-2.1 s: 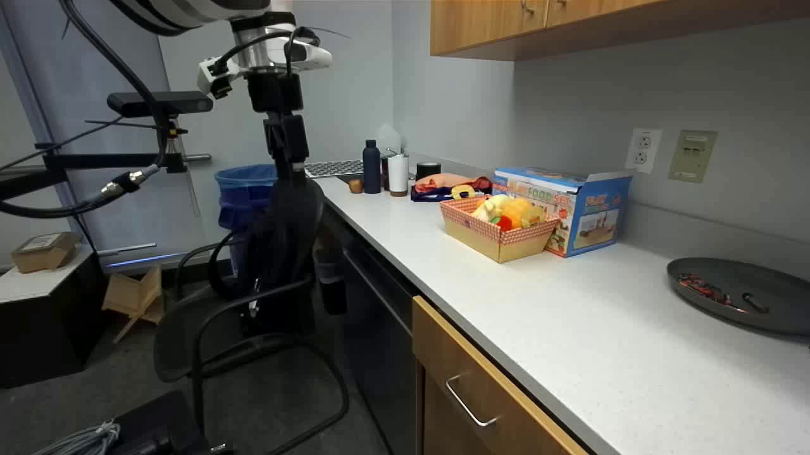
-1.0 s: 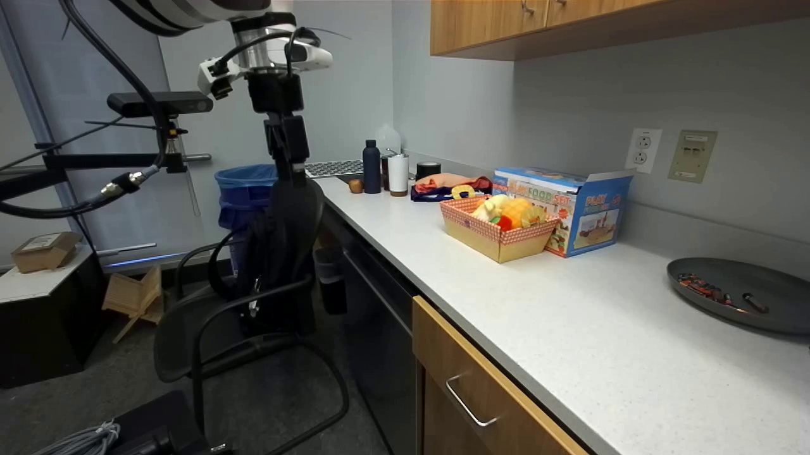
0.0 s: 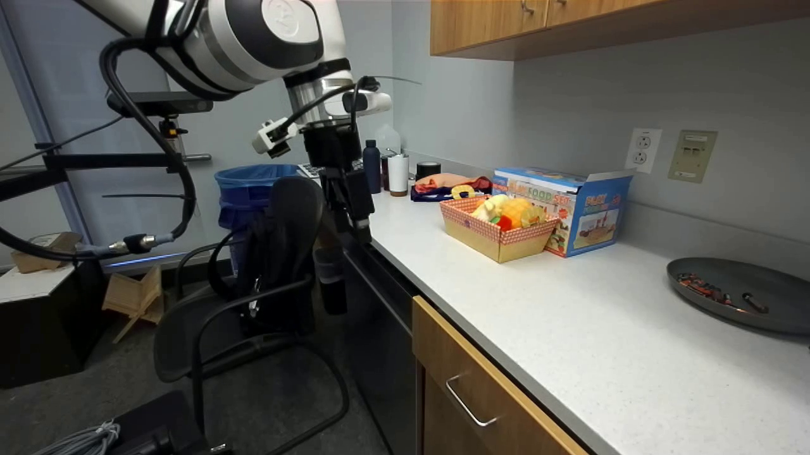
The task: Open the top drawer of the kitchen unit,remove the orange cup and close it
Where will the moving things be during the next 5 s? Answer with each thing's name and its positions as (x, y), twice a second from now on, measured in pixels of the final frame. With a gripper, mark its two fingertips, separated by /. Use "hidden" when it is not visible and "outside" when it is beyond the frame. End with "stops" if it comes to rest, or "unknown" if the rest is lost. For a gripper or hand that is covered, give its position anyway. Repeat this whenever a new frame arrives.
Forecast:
gripper: (366, 241)/(347, 231) (366, 245)/(348, 234) (387, 282)/(370, 262) (407, 338)/(394, 307) (433, 388)/(425, 346) (444, 427)/(444, 379) (441, 450)/(447, 399) (437, 447)/(448, 396) (443, 447)/(456, 395) outside/(461, 403) outside/(466, 407)

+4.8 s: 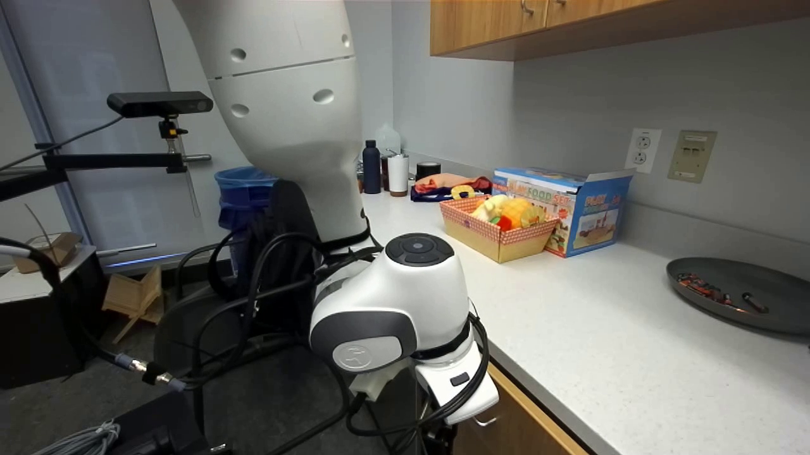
wooden drawer with metal handle: (487, 393) (487, 393) (487, 393) (485, 393) (478, 394) (467, 395) stops
white plates: hidden hidden hidden hidden (566, 412) (552, 422) (540, 430) stops
gripper: outside/(464, 407) outside/(469, 405) outside/(469, 406) outside/(467, 408) outside/(459, 413) outside/(434, 425) outside outside (411, 450)/(420, 401) (420, 355)/(423, 317) (420, 355)/(423, 317)

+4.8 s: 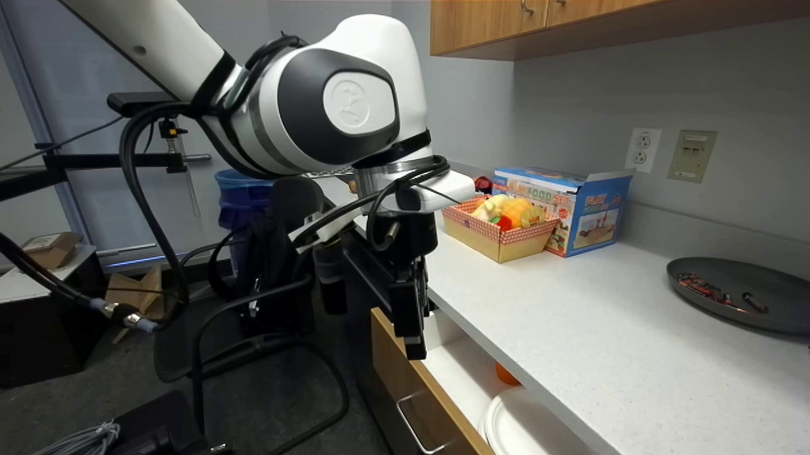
wooden drawer with metal handle: (462, 396) (462, 396) (462, 396) (462, 396) (462, 396) (461, 396) (461, 396) (454, 396) (441, 396) (432, 397) (427, 398)
orange cup: (511, 361) (511, 361) (511, 361) (511, 361) (511, 361) (511, 361) (510, 361) (496, 366) (469, 376) (449, 385) (436, 391)
dark blue cup: hidden hidden hidden hidden hidden hidden hidden hidden (532, 401) (524, 406) (513, 412)
white plates: (540, 430) (540, 430) (540, 430) (540, 430) (540, 430) (539, 430) (538, 431) (522, 437) (489, 445) (464, 450) (448, 453)
gripper: (420, 355)/(423, 317) (421, 346)/(422, 310) (422, 350)/(415, 317) (442, 355)/(428, 324) (433, 359)/(417, 330) (438, 371)/(421, 341) (452, 384)/(432, 352) (434, 408)/(414, 377) (399, 447)/(379, 411) outside/(356, 438) outside

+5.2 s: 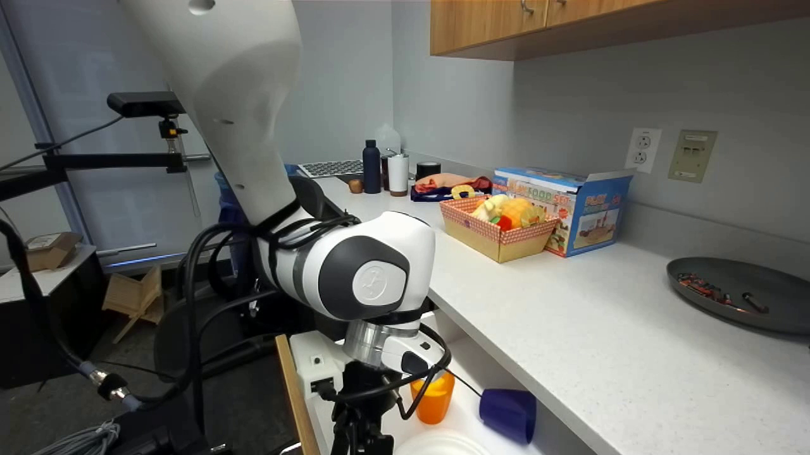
orange cup: (432, 393) (432, 393) (432, 393) (432, 393) (438, 390) (447, 392) (450, 389) (442, 383) (428, 357) (424, 303) (428, 255)
gripper: outside outside/(366, 425) (434, 404)/(416, 367) (461, 410)/(442, 372) (473, 429)/(454, 390) (469, 426)/(460, 408) (467, 407)/(465, 402) (451, 390)/(450, 388) (441, 365)/(441, 364) (431, 293)/(430, 292) (432, 236)/(431, 235)

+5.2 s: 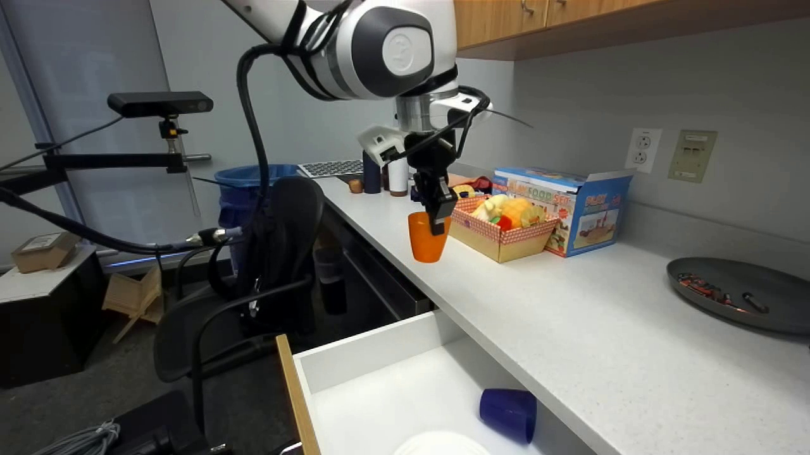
orange cup: (429, 236) (446, 243) (452, 253) (447, 260) stops
gripper: (440, 234)/(439, 233) (455, 243)/(455, 242) (458, 254)/(458, 253) (453, 261)/(452, 260) (454, 263)/(453, 262) (458, 266)/(451, 252) (466, 253)/(453, 231) (462, 268)/(445, 244) (422, 337)/(404, 304) (381, 391)/(367, 349) (360, 417)/(348, 370)

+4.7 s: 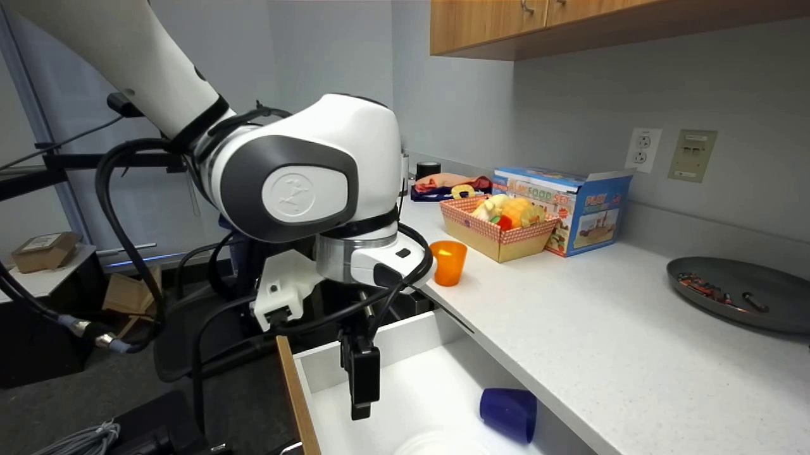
wooden drawer with metal handle: (425, 398) (425, 398) (425, 398) (425, 398) (425, 398) (427, 398) (436, 397) (453, 396) (481, 394) (496, 389) (497, 388)
dark blue cup: (509, 415) (509, 415) (509, 415) (509, 415) (509, 415) (513, 412) (533, 401) hidden hidden hidden hidden
white plates: (442, 454) (442, 454) (442, 454) (442, 454) (442, 454) (449, 453) (478, 448) (520, 437) hidden hidden hidden
gripper: (362, 413)/(350, 367) (353, 426)/(341, 377) outside/(293, 409) outside/(258, 445) outside/(254, 450) outside/(283, 432) (335, 452)/(320, 404) (383, 402)/(363, 365) (438, 365)/(416, 335) (463, 361)/(440, 332) (463, 360)/(438, 330)

